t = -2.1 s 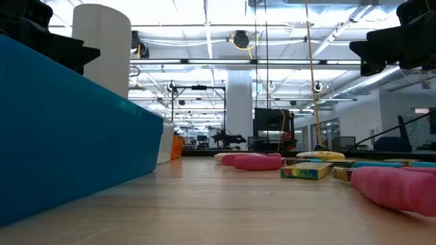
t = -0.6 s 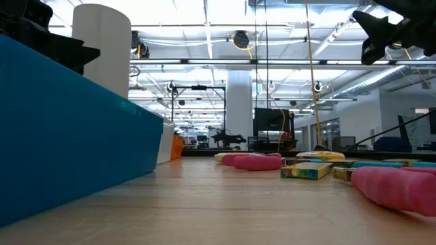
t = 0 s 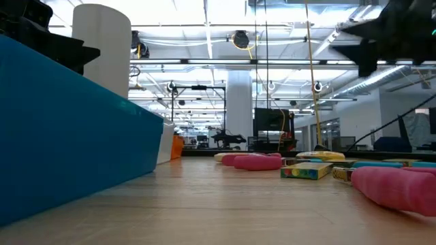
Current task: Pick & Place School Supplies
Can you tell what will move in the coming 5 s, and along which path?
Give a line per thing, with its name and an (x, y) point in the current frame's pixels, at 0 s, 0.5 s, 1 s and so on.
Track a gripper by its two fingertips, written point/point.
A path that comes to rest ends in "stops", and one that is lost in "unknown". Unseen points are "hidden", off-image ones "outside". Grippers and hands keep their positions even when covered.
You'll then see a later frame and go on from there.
yellow crayon box: (320, 156) (320, 156) (320, 156) (320, 156) (320, 156) (314, 148) (296, 117) (276, 76) (258, 68) (240, 68) (234, 67)
robot's left gripper: (99, 53)/(83, 46) (99, 51)/(84, 43) (99, 51)/(84, 43) (99, 50)/(84, 43) (99, 50)/(84, 43) (99, 50)/(84, 43) (99, 44)/(85, 37) (103, 30)/(91, 11) (115, 48)/(109, 28) (167, 56)/(170, 30) (213, 51)/(226, 27)
robot's right gripper: (336, 38)/(329, 53) (306, 93)/(310, 92) (327, 140)/(328, 135) (331, 160)/(333, 155) (335, 163)/(337, 161) (329, 159)/(331, 158) (302, 118)/(303, 120) (284, 75)/(282, 81) (266, 74)/(265, 80) (242, 74)/(243, 76) (244, 76)/(246, 76)

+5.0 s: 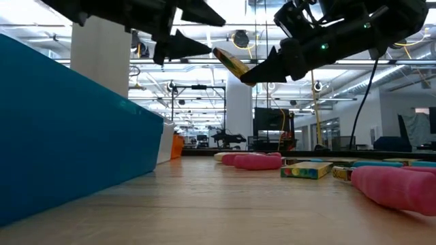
yellow crayon box: (234, 67) (234, 66) (234, 65) (234, 64) (197, 78) (160, 93) hidden hidden hidden hidden hidden
robot's left gripper: (213, 51)/(226, 27) (216, 63)/(230, 41) (223, 64)/(231, 46) (225, 51)/(226, 50) (189, 45)/(190, 44) (160, 83)/(162, 83) (157, 109)/(160, 109) (155, 114)/(160, 115) (155, 111)/(167, 113) (164, 84)/(176, 81) (171, 82)/(182, 77)
robot's right gripper: (244, 76)/(246, 76) (243, 70)/(246, 69) (243, 70)/(246, 69) (243, 68)/(246, 68) (245, 61)/(247, 63) (245, 53)/(248, 56) (246, 54)/(248, 57) (246, 54)/(248, 57) (246, 55)/(248, 59) (285, 82)/(286, 83) (404, 138)/(409, 137)

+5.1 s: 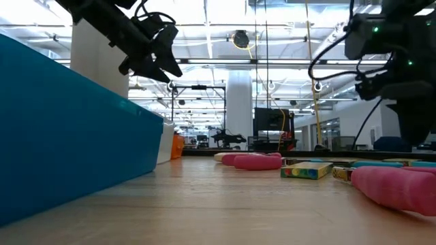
yellow crayon box: (402, 163) (402, 163) (377, 161) (375, 161) (375, 161) (375, 161) (363, 152) (331, 133) (299, 114) (279, 103) (278, 104)
blue eraser: (424, 165) (424, 165) (409, 163) stops
robot's left gripper: (171, 82)/(182, 77) (171, 82)/(182, 77) (171, 82)/(182, 77) (171, 82)/(182, 77) (172, 82)/(183, 77) (172, 82)/(183, 77) (172, 82)/(183, 76) (197, 72)/(207, 60) (227, 93)/(237, 75) (255, 93)/(267, 77) (261, 103)/(274, 89)
robot's right gripper: (416, 142)/(421, 140) (415, 160)/(417, 158) (371, 162)/(372, 161) (359, 143)/(358, 141) (369, 152)/(374, 148) (382, 164)/(384, 160) (369, 159)/(372, 157) (324, 132)/(328, 133) (282, 97)/(283, 96) (279, 107)/(280, 102) (277, 104)/(278, 100)

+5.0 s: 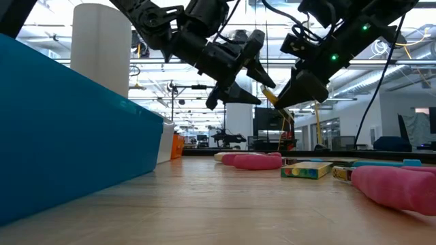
yellow crayon box: (278, 104) (278, 104) (279, 106) (272, 91) (245, 68) (200, 76) (165, 98) (158, 110) (159, 115) hidden hidden
robot's left gripper: (261, 103)/(274, 89) (263, 100)/(274, 87) (269, 94)/(269, 94) (263, 82)/(263, 82) (241, 50)/(241, 50) (182, 64)/(182, 64) (158, 92)/(158, 92) (159, 110)/(160, 110) (155, 113)/(164, 112) (169, 106)/(181, 101) (182, 96)/(193, 87)
robot's right gripper: (277, 104)/(278, 100) (277, 104)/(278, 100) (277, 104)/(278, 100) (276, 102)/(280, 95) (294, 73)/(300, 72) (296, 62)/(302, 68) (295, 49)/(297, 60) (295, 49)/(297, 61) (296, 50)/(297, 61) (299, 50)/(297, 62) (347, 94)/(353, 101)

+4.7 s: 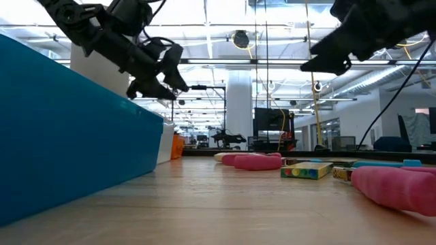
blue eraser: (411, 163) (411, 163) (411, 163) (406, 163) (387, 163) (386, 163) (384, 163) (382, 162) (358, 149) (302, 113) (267, 86)
robot's left gripper: (178, 98)/(189, 91) (182, 96)/(193, 87) (182, 96)/(193, 88) (182, 96)/(193, 88) (183, 95)/(193, 87) (183, 95)/(193, 87) (183, 95)/(193, 87) (183, 95)/(193, 87) (183, 95)/(193, 87) (183, 96)/(194, 86) (205, 71)/(212, 52)
robot's right gripper: (311, 49)/(303, 66) (390, 123)/(406, 121) (401, 157)/(425, 154) (388, 166)/(414, 163) (358, 159)/(383, 157) (388, 167)/(410, 162) (392, 168)/(410, 164) (394, 168)/(405, 166) (369, 156)/(375, 156) (291, 101)/(292, 104) (266, 89)/(266, 87)

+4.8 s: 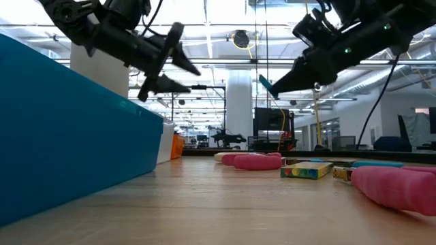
blue eraser: (268, 86) (265, 85) (261, 83) (259, 82) (259, 82) (259, 83) (242, 78) (199, 62) (173, 52) hidden hidden
robot's left gripper: (193, 89)/(203, 74) (222, 70)/(230, 50) (249, 79)/(261, 62) (248, 84)/(261, 68) (254, 87)/(266, 70) (258, 83)/(262, 78) (253, 69)/(254, 67) (210, 27)/(210, 25) (147, 70)/(147, 69) (131, 108)/(132, 107) (130, 110)/(133, 108)
robot's right gripper: (271, 88)/(272, 88) (262, 87)/(262, 84) (263, 86)/(264, 83) (262, 86)/(263, 83) (263, 86)/(263, 83) (263, 86)/(264, 83) (264, 79)/(269, 77) (291, 59)/(294, 64) (295, 56)/(297, 60) stops

